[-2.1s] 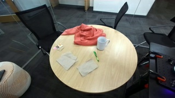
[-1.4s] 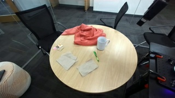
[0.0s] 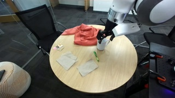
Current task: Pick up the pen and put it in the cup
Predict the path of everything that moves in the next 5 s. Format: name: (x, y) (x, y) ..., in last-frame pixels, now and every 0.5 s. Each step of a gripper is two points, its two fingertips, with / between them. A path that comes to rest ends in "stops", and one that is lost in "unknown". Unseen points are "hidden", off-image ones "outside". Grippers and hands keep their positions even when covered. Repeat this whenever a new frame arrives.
green pen: (96, 56) (96, 56) (96, 56) (96, 56) (96, 56) (96, 56) (96, 56) (96, 56) (94, 56) (92, 55) (91, 49)
gripper: (110, 40)/(100, 43) (110, 41)/(100, 44) (109, 42)/(99, 44) (104, 46)/(94, 47) (101, 48)/(92, 50) (99, 50)/(90, 52) (98, 52)/(90, 54) (97, 53)/(91, 54) (94, 54)/(92, 54) (91, 51)/(90, 51) (90, 45)/(89, 45)

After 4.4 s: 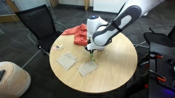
green pen: (92, 56) (91, 50) (92, 45) (94, 40) (100, 34) (103, 30) hidden hidden hidden hidden hidden
gripper: (92, 52)/(91, 53) (90, 46)/(88, 46) (92, 40)/(90, 40) (95, 34)/(93, 35) (101, 28)/(99, 28) (103, 22)/(101, 23) (104, 22)/(102, 22) (104, 25)/(102, 25) (105, 28)/(103, 28) (105, 31)/(103, 31) (105, 33)/(101, 33)

